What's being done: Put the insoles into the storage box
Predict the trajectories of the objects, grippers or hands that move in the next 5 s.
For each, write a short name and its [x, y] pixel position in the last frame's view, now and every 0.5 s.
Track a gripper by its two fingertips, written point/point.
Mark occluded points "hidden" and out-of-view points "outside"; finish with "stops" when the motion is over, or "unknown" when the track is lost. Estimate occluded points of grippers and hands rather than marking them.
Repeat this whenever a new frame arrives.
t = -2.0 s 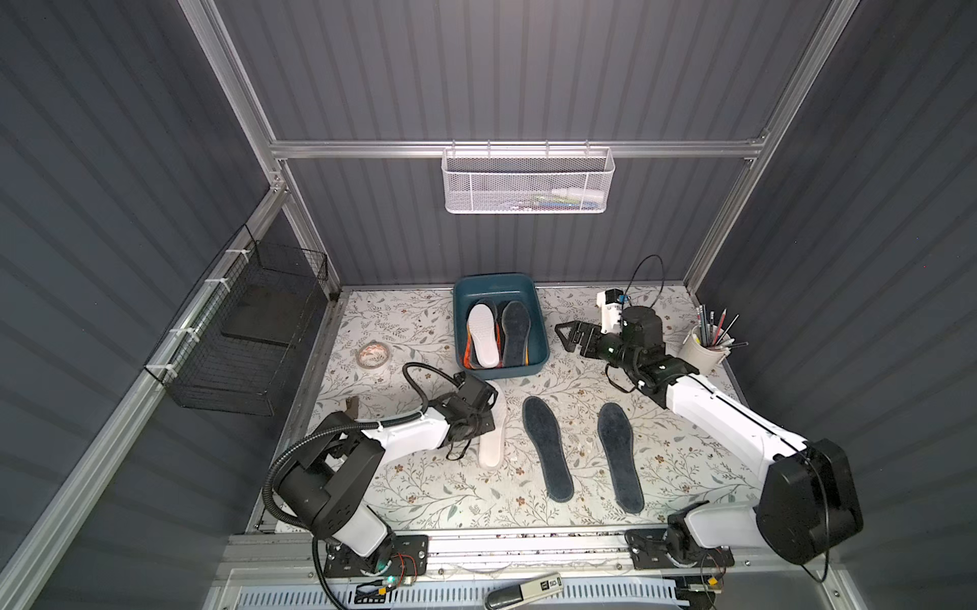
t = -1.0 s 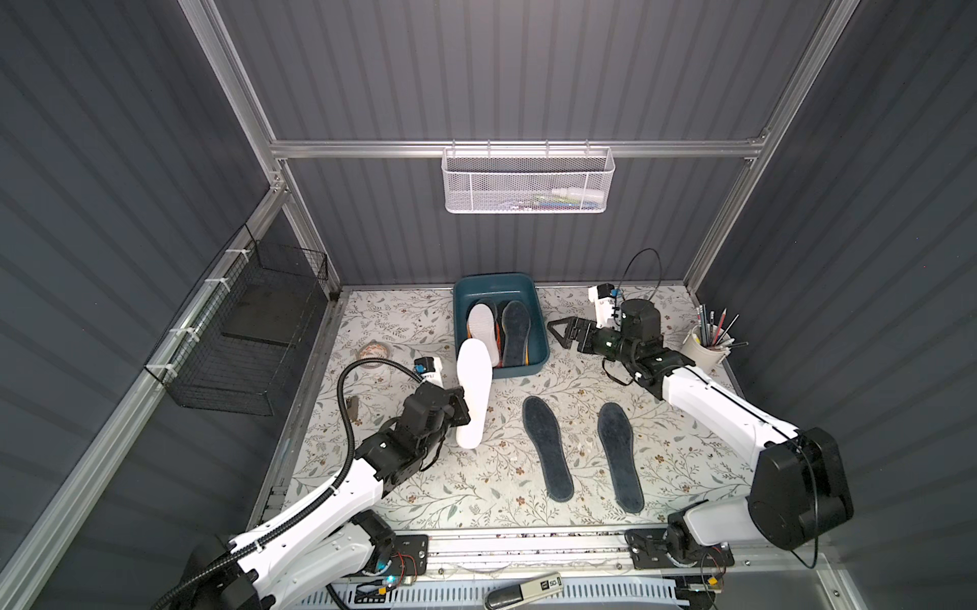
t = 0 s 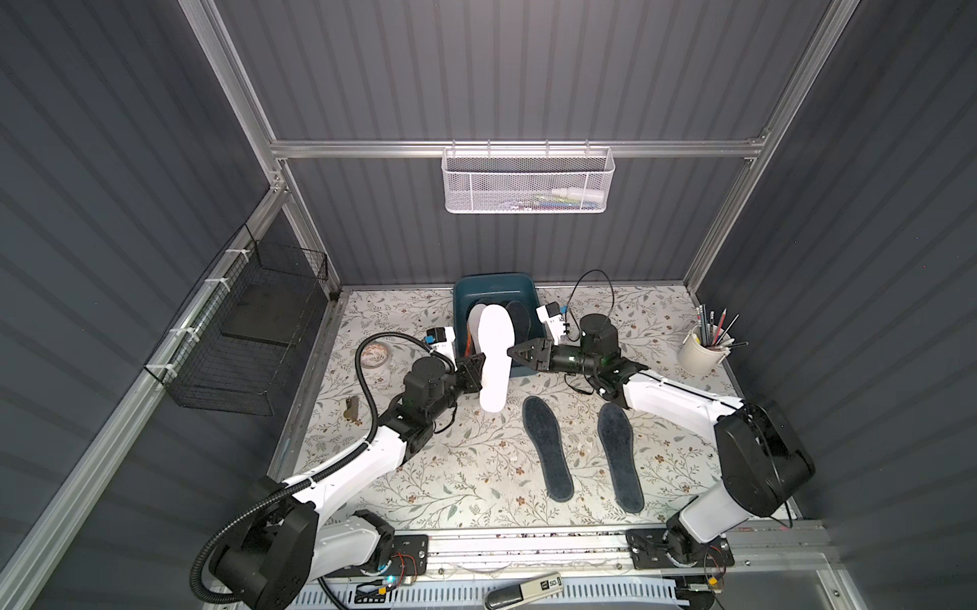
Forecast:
white insole: [495, 355] [499, 347] [514, 321] [521, 309] [516, 322] [518, 329] stops
robot's left gripper: [483, 356]/[484, 355] [483, 354]/[484, 354] [451, 360]/[482, 354] [423, 388]/[457, 379] [424, 393]/[458, 383] [429, 390]/[462, 380] [430, 389]/[464, 379] [440, 377]/[475, 372] stops
robot's right gripper: [507, 352]/[513, 354] [504, 357]/[505, 357] [525, 319]/[525, 319] [530, 310]/[531, 310] [523, 321]/[524, 321] [520, 322]/[530, 324] [533, 311]/[560, 311] [570, 361]/[603, 365] [610, 420]/[633, 428] [619, 438]/[637, 447] [618, 439]/[623, 442]

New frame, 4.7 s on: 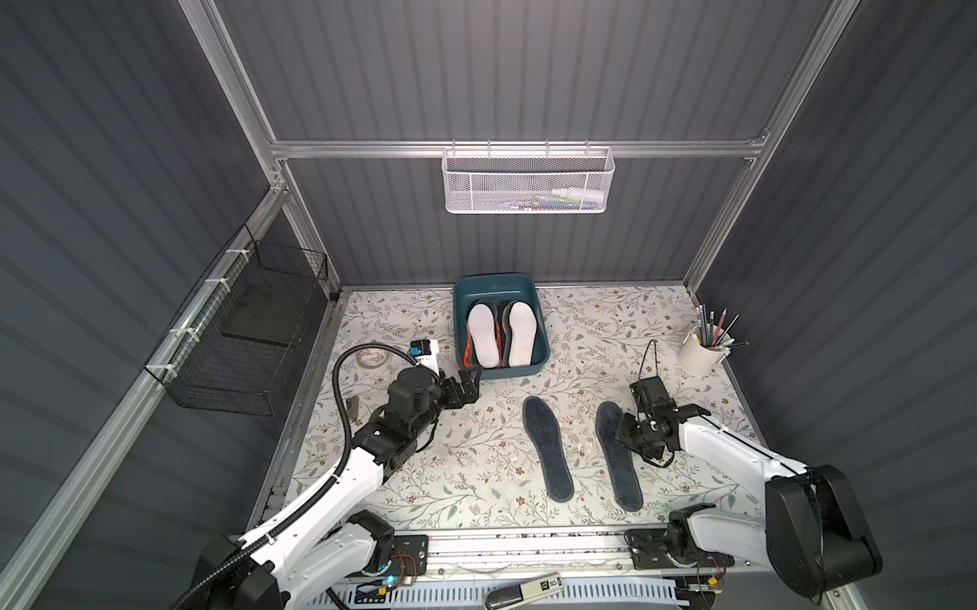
dark grey insole: [617, 454] [612, 439] [608, 424] [587, 394] [535, 373] [512, 371] [506, 368] [509, 367] [513, 368] [512, 350] [500, 313]
robot's left gripper: [446, 373]/[480, 369] [446, 373]/[480, 369] [446, 372]/[480, 367] [470, 375]/[499, 371] [496, 375]/[516, 374] [505, 375]/[510, 374] [501, 367]/[502, 367] [508, 370]/[509, 370] [511, 370]/[511, 371] [493, 367]/[511, 368] [427, 384]/[460, 374]
robot's right gripper: [618, 439]/[632, 446] [618, 438]/[619, 439] [617, 411]/[618, 412] [600, 380]/[601, 380] [544, 357]/[545, 358] [519, 361]/[520, 361] [530, 358]/[541, 363] [525, 363]/[530, 366] [517, 369]/[517, 369] [520, 347]/[520, 347] [502, 313]/[503, 313]

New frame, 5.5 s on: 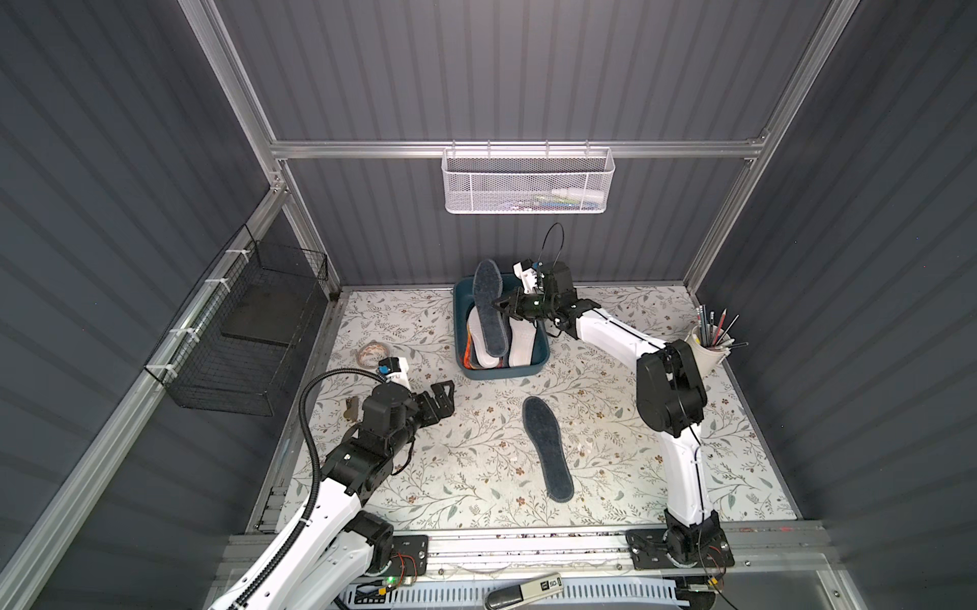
dark grey insole: [490, 307] [484, 319] [485, 332] stops
dark grey insole: [548, 447] [548, 447] [548, 447] [548, 447] [548, 447] [548, 447] [547, 447] [541, 442] [544, 416] [537, 383] [509, 364]
robot's left gripper: [418, 395]/[453, 384] [418, 397]/[453, 386] [419, 397]/[454, 386] [424, 392]/[458, 382] [430, 386]/[464, 378] [431, 385]/[464, 377] [430, 385]/[464, 377] [430, 385]/[464, 377] [435, 383]/[466, 374] [477, 378]/[497, 375] [490, 368]/[505, 367]
robot's right gripper: [491, 305]/[491, 305] [485, 319]/[486, 319] [479, 318]/[492, 322] [503, 307]/[528, 309] [548, 381]/[576, 386] [547, 419]/[567, 421] [546, 424]/[559, 425] [546, 422]/[547, 422] [550, 391]/[551, 391] [547, 354]/[547, 354] [517, 344]/[518, 344]

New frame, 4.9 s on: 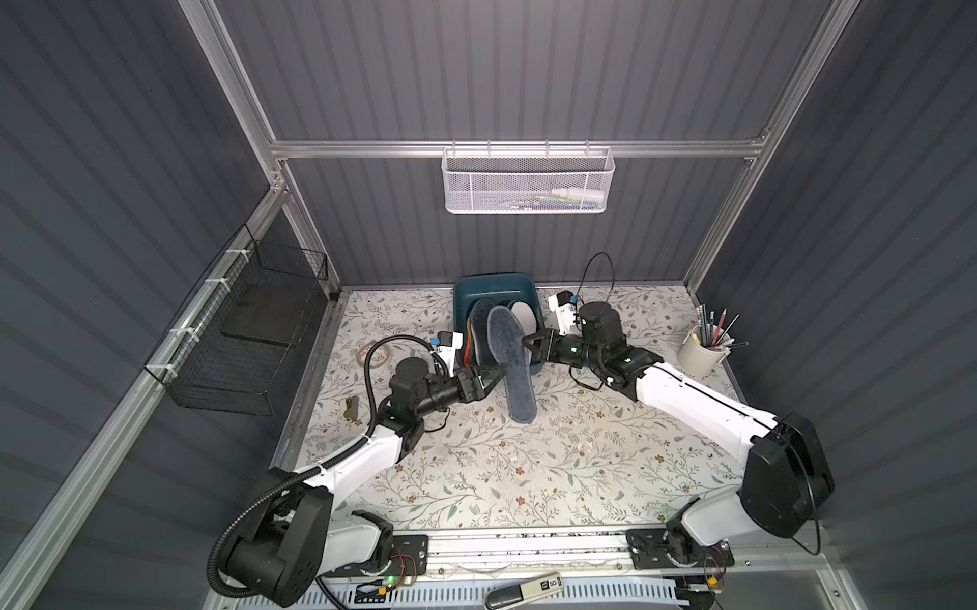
dark grey insole: [511, 361] [499, 374] [499, 374] [504, 371] [505, 369] [512, 343] [521, 309] [518, 313] [517, 322] [519, 331] [519, 331]
robot's left gripper: [489, 371]/[505, 370] [496, 362]/[499, 362] [499, 362]/[500, 362] [504, 359]/[505, 359] [505, 359]/[505, 359] [484, 356]/[504, 358] [422, 376]/[455, 366] [411, 387]/[445, 376] [411, 388]/[445, 377] [410, 386]/[445, 375] [398, 363]/[439, 356]
robot's right gripper: [523, 341]/[523, 341] [510, 352]/[511, 352] [531, 347]/[543, 349] [523, 364]/[530, 363] [511, 375]/[512, 375] [519, 347]/[520, 347] [525, 310]/[525, 310] [521, 309]/[522, 309] [517, 320]/[522, 322] [524, 298]/[550, 302] [590, 348]/[627, 346]

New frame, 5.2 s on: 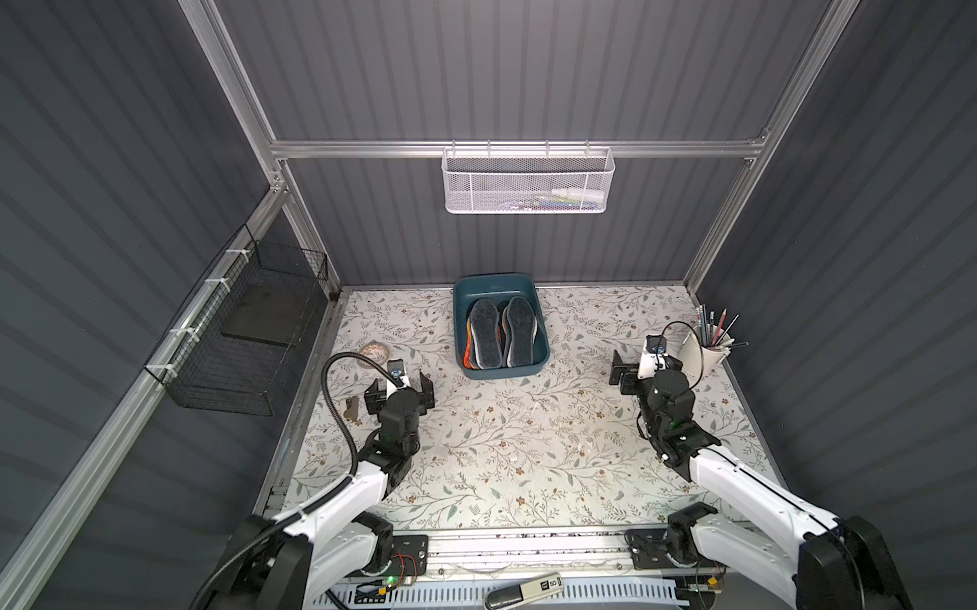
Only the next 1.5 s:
robot's left gripper: [379, 380]/[420, 374] [352, 388]/[390, 377] [372, 365]/[408, 360] [379, 371]/[415, 368]
robot's right gripper: [616, 351]/[658, 351] [642, 371]/[682, 377] [637, 355]/[674, 358] [635, 358]/[671, 361]

